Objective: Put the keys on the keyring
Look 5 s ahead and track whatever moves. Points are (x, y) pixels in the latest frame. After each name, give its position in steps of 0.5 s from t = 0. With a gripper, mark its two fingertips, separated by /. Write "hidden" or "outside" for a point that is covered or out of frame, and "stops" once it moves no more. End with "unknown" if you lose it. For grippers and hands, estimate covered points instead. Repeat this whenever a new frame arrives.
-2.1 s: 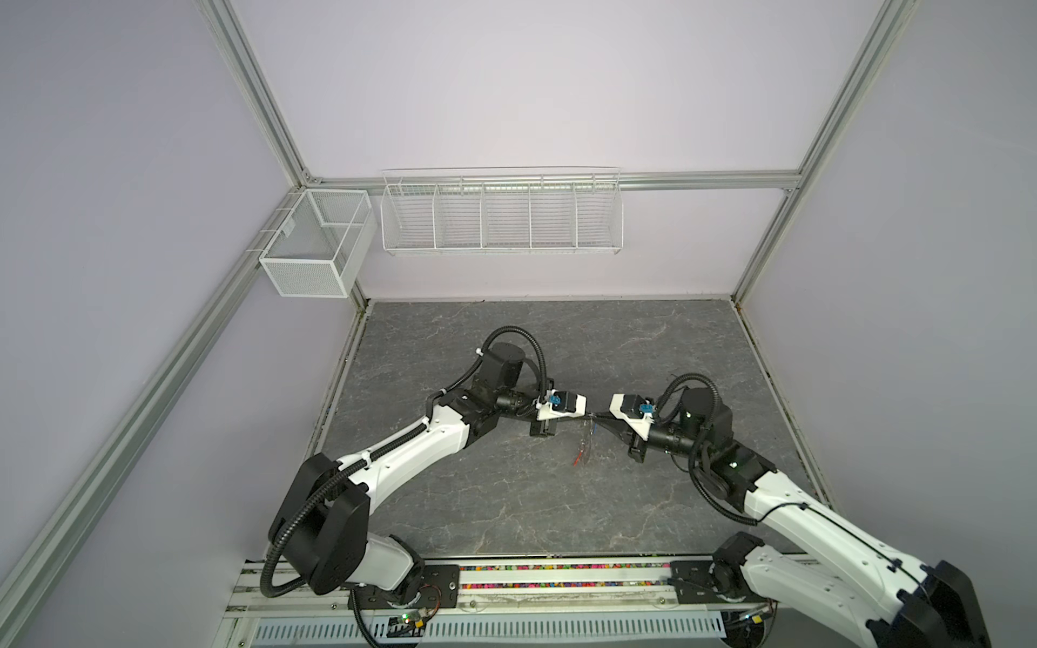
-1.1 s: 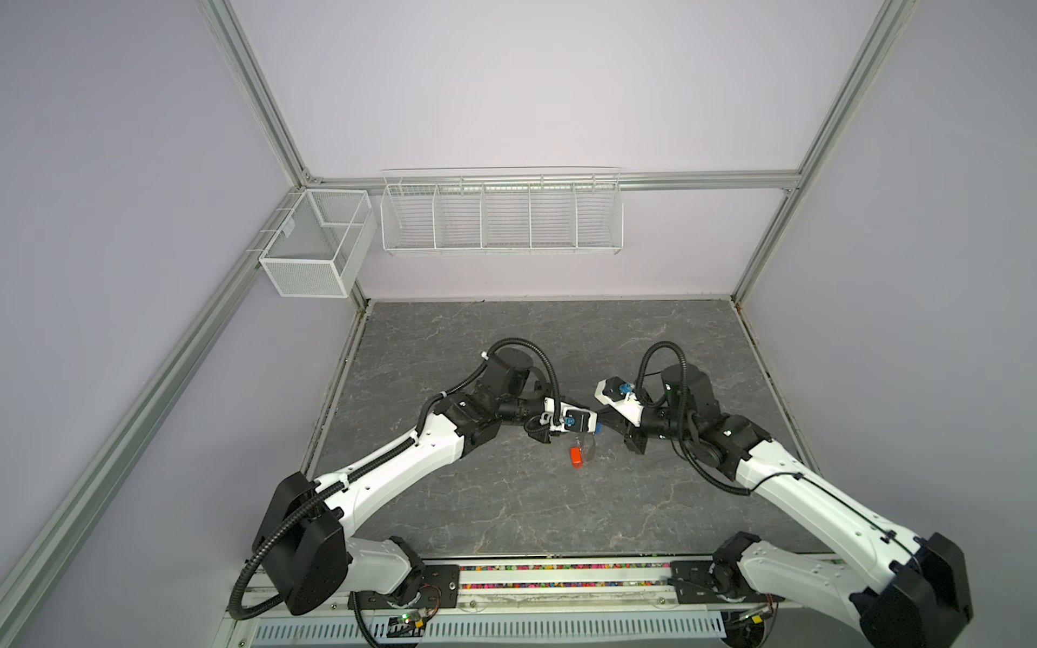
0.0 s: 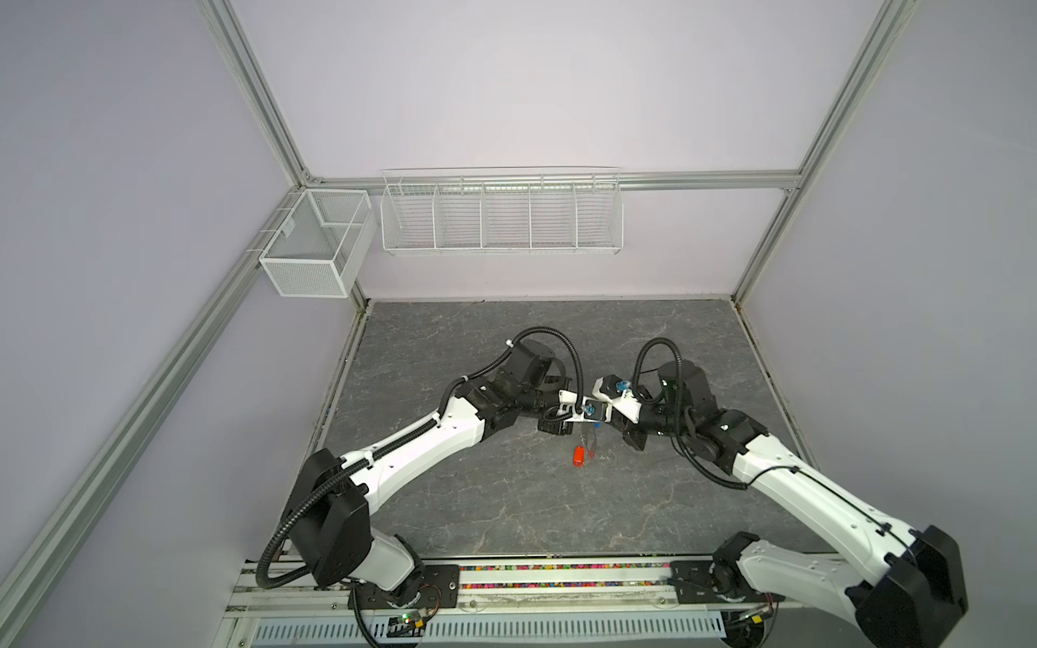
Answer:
large metal keyring plate: (588, 436) (589, 424) (589, 415) (588, 412) (586, 409) (585, 404) (585, 409) stops
key with red tag: (578, 454) (578, 440) (580, 433) (580, 439) (577, 437) (562, 423) (563, 436) (573, 445) (585, 442) (587, 428) (582, 428)
left gripper: (595, 413)/(595, 416) (593, 403)/(593, 406) (591, 395)/(591, 398) (590, 389)/(590, 392) (588, 380)/(588, 383) (589, 373)/(589, 376) (592, 376)/(592, 379) (592, 380)/(592, 383) (591, 382)/(591, 386) (588, 387)/(588, 390) (585, 395)/(585, 399)
right gripper: (595, 410)/(595, 413) (596, 406)/(595, 416) (595, 401)/(594, 413) (594, 395)/(594, 401) stops

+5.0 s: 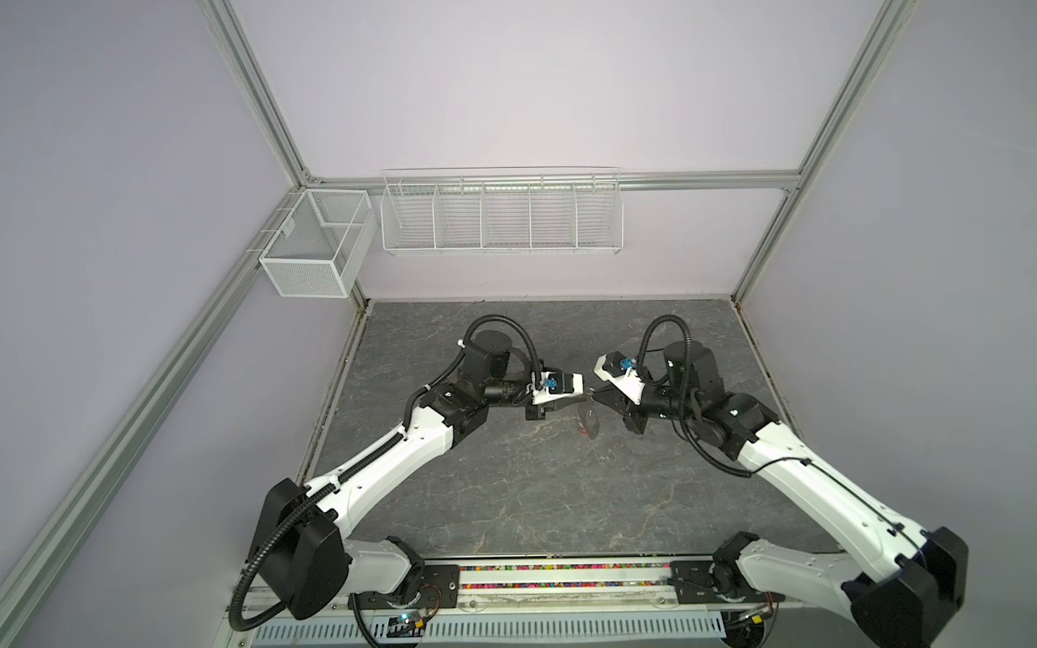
large metal keyring plate: (587, 416) (591, 431) (586, 428) (581, 425) (584, 414) (586, 405) (588, 402) stops
key with red tag: (582, 428) (580, 450) (576, 445) (571, 440) (572, 422) (571, 416) (576, 431) (575, 420) (577, 408) (587, 411) (582, 421)
left gripper: (585, 395)/(585, 399) (595, 405)/(595, 408) (595, 404)/(595, 408) (596, 404)/(596, 407) (593, 391)/(593, 395) (590, 378)/(590, 382) (590, 371)/(590, 375) (588, 366)/(588, 370) stops
right gripper: (590, 394)/(590, 397) (591, 400)/(591, 403) (591, 400)/(591, 403) (590, 400)/(590, 403) (593, 395)/(592, 405) (595, 387)/(594, 401) (595, 379)/(595, 388) (589, 374)/(589, 379) stops

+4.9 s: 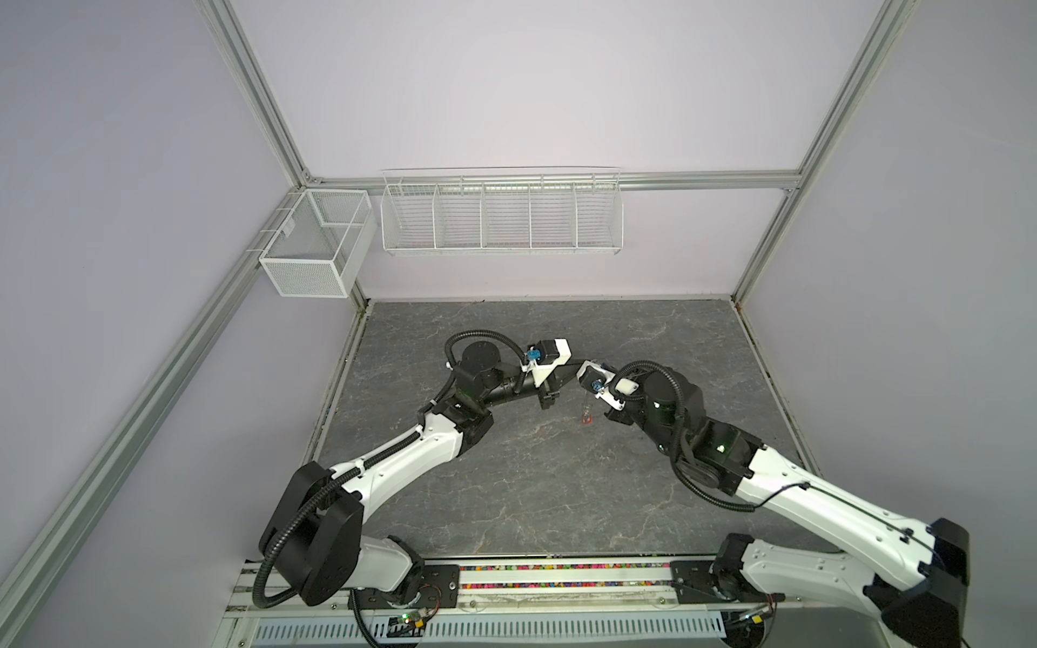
large metal keyring plate: (590, 394) (585, 397) (590, 399) (592, 402) (592, 409) (599, 405) (596, 403) (566, 390) (527, 376) (551, 413) (580, 420)
key with red tag: (585, 418) (574, 431) (577, 418) (558, 410) (574, 442) hidden (595, 421) (566, 429) (506, 406) (509, 431) (540, 421)
left gripper: (588, 361)/(588, 364) (588, 366)/(588, 369) (589, 370)/(589, 373) (589, 374)/(589, 377) (590, 377)/(590, 381) (595, 378)/(595, 381) (591, 379)/(592, 384) (543, 350)/(550, 360) (487, 325)/(497, 330) (495, 337)/(505, 342) (498, 341)/(508, 346)
right gripper: (582, 373)/(582, 377) (587, 373)/(587, 377) (586, 374)/(586, 379) (585, 376)/(585, 381) (586, 379)/(586, 384) (595, 380)/(595, 385) (589, 384)/(589, 389) (564, 370)/(564, 375) (538, 356)/(537, 360) (571, 394)/(569, 398) (603, 407)/(600, 414)

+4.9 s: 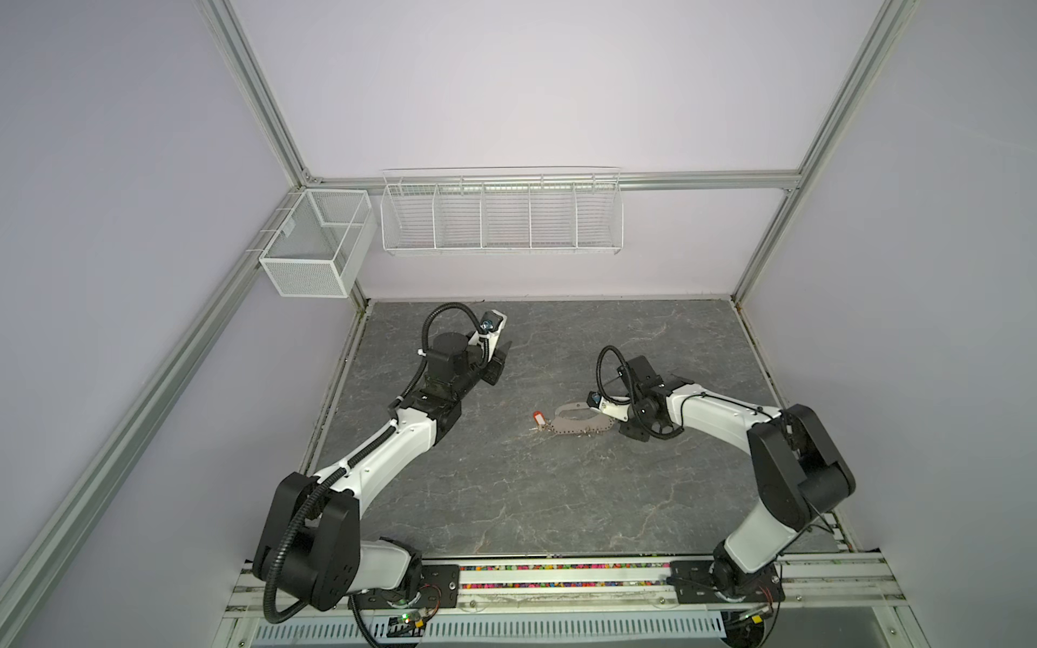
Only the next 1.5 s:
left gripper: (499, 340)/(509, 345) (493, 345)/(504, 350) (427, 379)/(453, 381) (396, 387)/(431, 386)
right gripper: (598, 408)/(595, 415) (637, 399)/(634, 411) (655, 386)/(658, 407) (663, 388)/(667, 413)

